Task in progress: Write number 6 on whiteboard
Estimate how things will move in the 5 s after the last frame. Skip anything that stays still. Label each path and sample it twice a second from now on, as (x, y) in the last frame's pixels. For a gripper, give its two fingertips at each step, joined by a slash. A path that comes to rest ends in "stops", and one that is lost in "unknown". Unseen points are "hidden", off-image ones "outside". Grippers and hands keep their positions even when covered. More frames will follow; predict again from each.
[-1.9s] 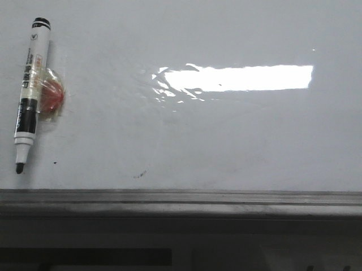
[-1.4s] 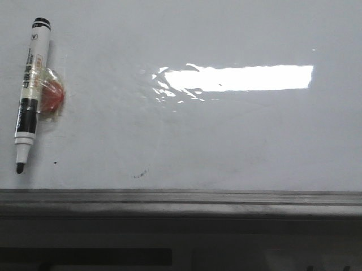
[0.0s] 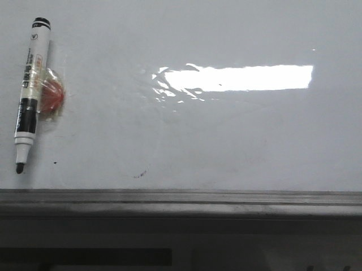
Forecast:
whiteboard marker with red magnet: (35, 93) (35, 93) (35, 93) (35, 93) (35, 93) (35, 93) (35, 93) (41, 91) (56, 89) (79, 85) (89, 86)
left gripper: outside outside outside outside outside outside (51, 110)/(51, 96) (56, 126)/(54, 113) (57, 137)/(51, 118) (63, 146)/(52, 114) (68, 150)/(54, 113)
right gripper: outside outside outside outside outside outside outside outside outside (213, 88)/(223, 103) (152, 79)/(182, 87)

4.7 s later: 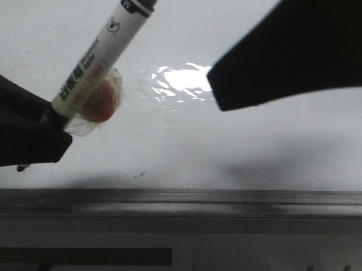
whiteboard marker with red magnet: (88, 83) (89, 89) (93, 87) (122, 60) (139, 54) (147, 60) (155, 66) (121, 68) (76, 69) (70, 73) (54, 84)
left gripper: (65, 149)/(52, 113) (70, 151)/(56, 113) (71, 154)/(57, 113) outside outside outside outside outside outside (70, 118)/(55, 84) (58, 126)/(46, 99)
right gripper: (213, 88)/(223, 103) (111, 73)/(155, 76) (90, 68)/(123, 71) (129, 36)/(156, 41) (147, 28)/(172, 33) (152, 34)/(176, 40) (156, 41)/(180, 47) (118, 45)/(145, 49) (75, 38)/(109, 43) (67, 40)/(103, 44) (59, 36)/(115, 42)

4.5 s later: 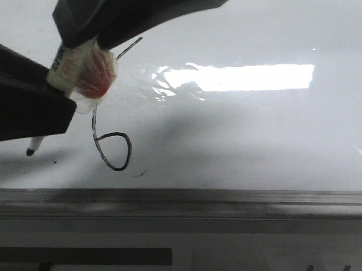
whiteboard marker with red magnet: (70, 73) (54, 84) (38, 95) (33, 102) (36, 108) stops
left gripper: (70, 118)/(55, 84) (58, 126)/(46, 99) (47, 134)/(38, 115) (44, 138)/(36, 122) (47, 141)/(38, 123) (17, 69)/(14, 47) outside outside outside outside outside
right gripper: (67, 40)/(103, 44) (59, 36)/(115, 42) (51, 33)/(127, 39) (51, 35)/(134, 41) (57, 41)/(137, 46) (90, 17)/(124, 20) outside outside outside outside outside

